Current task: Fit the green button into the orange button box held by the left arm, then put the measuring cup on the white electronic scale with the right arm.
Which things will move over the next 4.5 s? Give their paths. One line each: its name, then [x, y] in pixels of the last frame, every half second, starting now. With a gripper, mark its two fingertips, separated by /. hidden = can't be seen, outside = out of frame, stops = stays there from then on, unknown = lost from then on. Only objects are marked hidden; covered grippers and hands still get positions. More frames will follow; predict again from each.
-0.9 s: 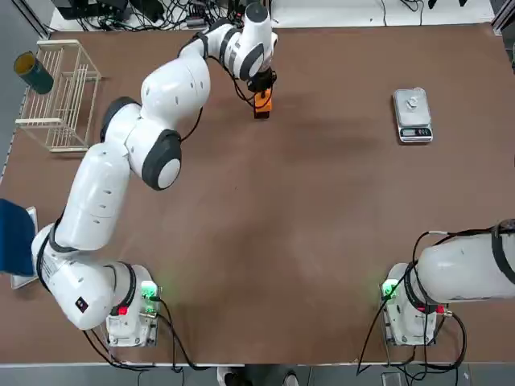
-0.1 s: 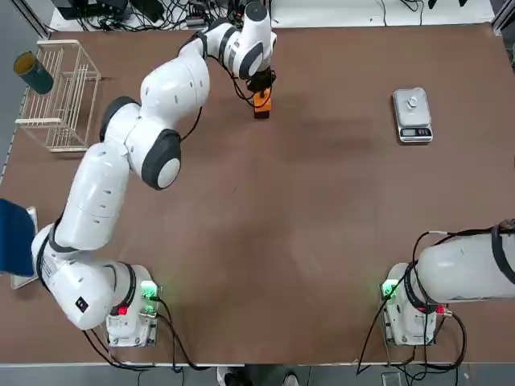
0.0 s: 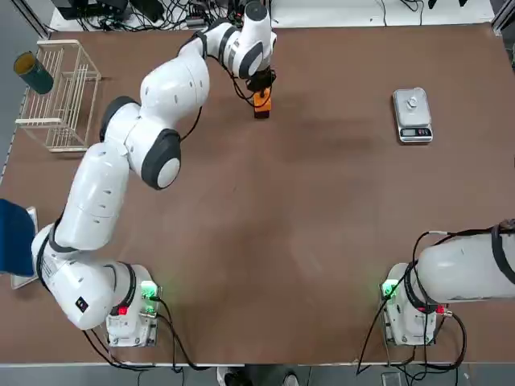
left gripper: [260, 96]/[265, 96] [260, 96]/[264, 96] [259, 96]/[264, 96] [259, 95]/[263, 95] [258, 95]/[263, 95] [257, 91]/[262, 91] [237, 52]/[241, 52] outside outside outside

